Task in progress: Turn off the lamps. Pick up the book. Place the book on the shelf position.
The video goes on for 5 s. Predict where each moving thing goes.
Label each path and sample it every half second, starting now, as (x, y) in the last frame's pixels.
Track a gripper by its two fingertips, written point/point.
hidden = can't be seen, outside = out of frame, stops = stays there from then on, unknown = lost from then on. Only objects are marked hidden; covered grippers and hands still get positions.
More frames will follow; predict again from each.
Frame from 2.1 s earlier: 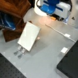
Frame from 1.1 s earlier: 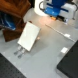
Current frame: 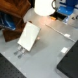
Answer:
white and blue robot gripper: (70, 17)/(73, 18) (77, 14)/(77, 15) (77, 13)/(77, 13) (77, 15)/(77, 15) (77, 16)/(77, 16) (77, 17)/(77, 18) (76, 19)/(77, 19) (74, 21)/(75, 21) (74, 24)/(75, 24) (73, 28)/(75, 28) (72, 30)/(73, 30)

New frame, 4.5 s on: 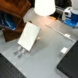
white and blue robot gripper: (73, 28)/(75, 28) (72, 30)/(73, 30) (71, 32)/(72, 32) (70, 34)/(71, 34) (68, 34)/(70, 35) (68, 35)/(69, 35) (68, 35)/(69, 36) (69, 34)/(71, 35) (71, 31)/(72, 32) (72, 28)/(73, 28) (71, 25)/(74, 26)

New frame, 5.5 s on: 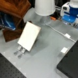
white and blue robot gripper: (70, 24)/(75, 26) (66, 22)/(76, 26) (62, 23)/(73, 27) (57, 25)/(67, 29) (51, 27)/(62, 31) (48, 28)/(59, 33) (45, 29)/(55, 35) (42, 30)/(51, 36) (40, 31)/(47, 38) (38, 31)/(43, 39) (37, 32)/(40, 39)

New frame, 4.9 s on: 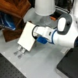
white book: (29, 36) (29, 36) (29, 36) (29, 36) (29, 36) (30, 35) (30, 34) (30, 32) (27, 28) (26, 20) (28, 12)
white and blue robot gripper: (37, 32)/(40, 40) (35, 30)/(38, 38) (34, 30)/(37, 37) (34, 30)/(37, 37) (34, 31)/(36, 37) (35, 31)/(36, 35) (35, 31)/(36, 34) (35, 30)/(36, 32) (32, 26)/(33, 29) (30, 17)/(32, 20) (32, 10)/(33, 12)

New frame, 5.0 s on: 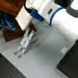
white book: (28, 12) (29, 7) (28, 3) (25, 1) (22, 0) (21, 0) (22, 2) (23, 3) stops
white and blue robot gripper: (32, 10)/(33, 12) (32, 6)/(34, 9) (31, 2)/(32, 4) (27, 0)/(29, 1) (24, 0)/(26, 1) (23, 0)/(24, 1) (21, 0)/(25, 4) (21, 0)/(27, 6) (31, 0)/(37, 8) (42, 6)/(49, 13) (50, 14)/(59, 20)

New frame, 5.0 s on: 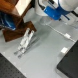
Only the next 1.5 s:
white and blue robot gripper: (50, 14)/(59, 20) (46, 19)/(57, 23) (47, 22)/(59, 26) (47, 23)/(59, 27)

